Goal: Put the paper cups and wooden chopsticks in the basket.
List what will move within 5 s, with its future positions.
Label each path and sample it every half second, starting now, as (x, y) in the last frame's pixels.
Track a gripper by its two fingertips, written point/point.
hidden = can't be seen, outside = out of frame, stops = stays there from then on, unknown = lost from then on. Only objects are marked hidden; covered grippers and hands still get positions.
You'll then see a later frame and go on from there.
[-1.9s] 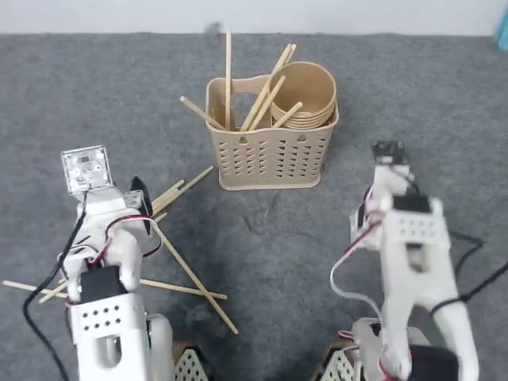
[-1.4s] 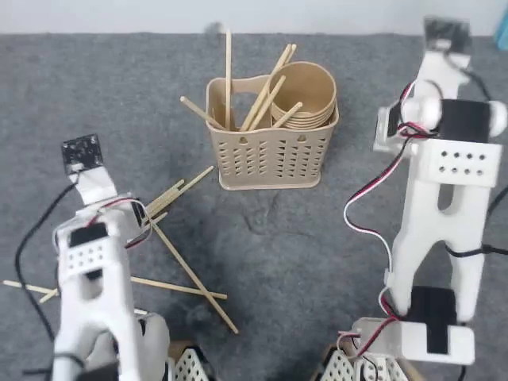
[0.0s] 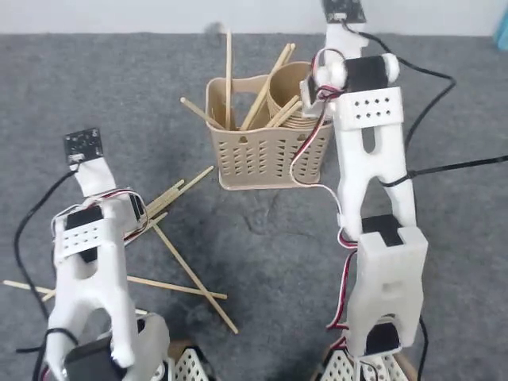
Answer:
beige plastic basket: (271, 133) (296, 128) (321, 123) (342, 118) stops
stack of brown paper cups: (300, 96) (328, 93) (357, 91) (379, 88) stops
wooden chopstick: (194, 277) (194, 277) (194, 277) (194, 277) (194, 277) (194, 277) (194, 277) (194, 277) (194, 277) (214, 278) (247, 276)
left gripper: (119, 229)/(130, 225) (119, 229)/(130, 225) (119, 229)/(130, 225) (119, 229)/(130, 225) (114, 229)/(126, 225) (86, 235)/(97, 230) (49, 254)/(59, 247) outside outside outside (43, 276)/(52, 269)
right gripper: (325, 99)/(335, 98) (351, 100)/(361, 100) (377, 101)/(387, 102) (403, 99)/(416, 102) (403, 91)/(429, 94) (317, 134)/(337, 125) (221, 242)/(237, 228) (198, 244)/(211, 232) (174, 245)/(184, 236) (179, 239)/(187, 233) (208, 228)/(214, 223)

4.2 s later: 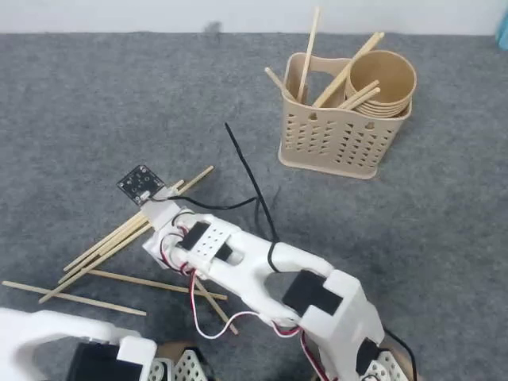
wooden chopstick: (194, 277) (227, 279) (262, 268) (279, 196) (297, 125) hidden (308, 41) (326, 75) (327, 74) stops
left gripper: outside (32, 284)/(40, 276) (67, 260)/(75, 253) (72, 256)/(81, 250) (78, 252)/(87, 246) stops
right gripper: (164, 245)/(174, 238) (189, 236)/(196, 230) (227, 219)/(233, 214) (262, 151)/(271, 146) (298, 83)/(309, 79) (308, 0)/(317, 0) (298, 0)/(308, 0) (322, 48)/(331, 48) (331, 71)/(339, 70) (340, 95)/(347, 93) (348, 119)/(356, 116)

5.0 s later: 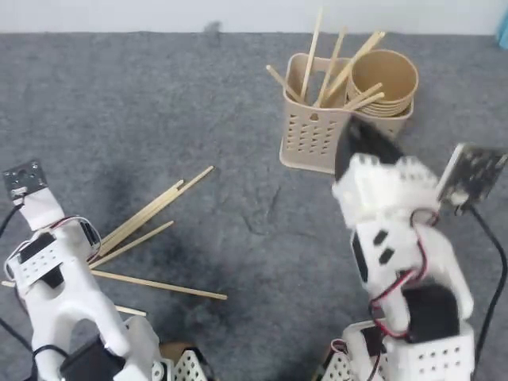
wooden chopstick: (138, 223) (138, 223) (138, 223) (138, 223) (138, 223) (138, 223) (140, 220) (144, 207) (147, 193) (168, 153) (203, 92)
left gripper: (79, 251)/(89, 244) (101, 222)/(118, 223) (140, 198)/(160, 208) (174, 181)/(194, 196) (183, 172)/(201, 187) (188, 171)/(205, 185) (193, 173)/(203, 183) (189, 159)/(195, 164) (178, 131)/(184, 134) (180, 94)/(187, 95) (192, 51)/(199, 52)
right gripper: (348, 119)/(356, 116) (333, 180)/(339, 178) (327, 205)/(333, 202) stops

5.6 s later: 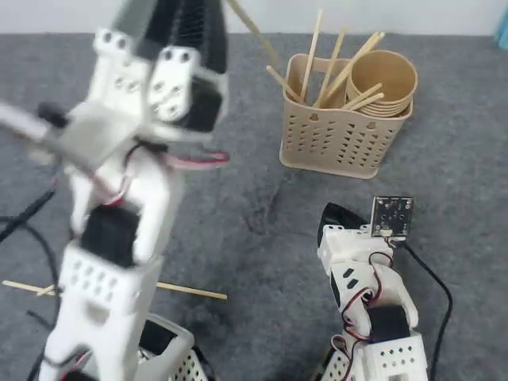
wooden chopstick: (245, 19) (278, 46) (295, 75) (294, 87) (288, 84) stops
left gripper: (205, 0)/(213, 0) (258, 0)/(267, 0) (285, 32)/(293, 33) (287, 60)/(308, 64) (210, 40)/(244, 42) (122, 88)/(157, 82) (139, 177)/(171, 176) (142, 193)/(170, 196) (146, 188)/(172, 193) (148, 183)/(170, 196) (157, 191)/(170, 201)

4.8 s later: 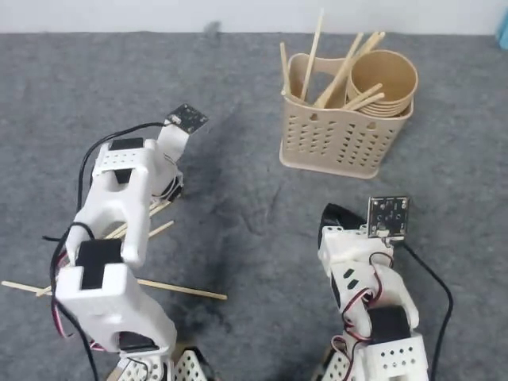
wooden chopstick: (123, 229) (121, 231) (117, 257) (107, 231) (99, 206) hidden (211, 55) (282, 38) (308, 67) (300, 92) (292, 92)
wooden chopstick: (106, 258) (106, 258) (118, 277) (124, 281) stops
left gripper: (155, 189)/(171, 201) (160, 194)/(169, 201) (161, 191)/(168, 196) (139, 162)/(146, 166) (128, 134)/(135, 136) (150, 101)/(158, 101) (194, 40)/(204, 40) (255, 0)/(264, 0) (296, 27)/(304, 28) (293, 62)/(312, 63) (216, 55)/(249, 54)

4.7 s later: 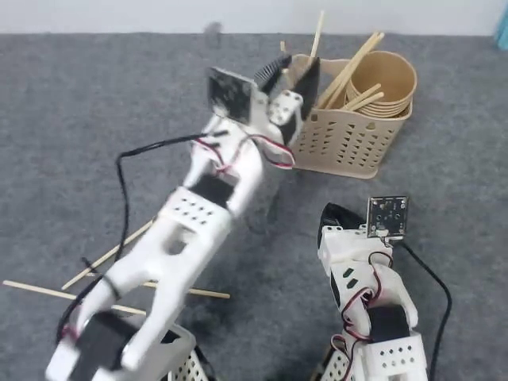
wooden chopstick: (124, 244) (124, 244) (124, 244) (124, 244) (124, 244) (123, 243) (122, 242) (121, 244) (126, 236) (153, 184) (181, 132)
wooden chopstick: (126, 282) (126, 282) (126, 282) (126, 282) (126, 282) (126, 282) (126, 282) (133, 287) (139, 291) stops
left gripper: (290, 55)/(318, 57) (167, 55)/(202, 52) (155, 184)/(187, 186) (154, 216)/(180, 221) (152, 209)/(174, 216) (159, 208)/(177, 217) (166, 208)/(180, 219) (166, 202)/(176, 211) (165, 189)/(172, 194) (165, 151)/(175, 154) (166, 113)/(177, 114)

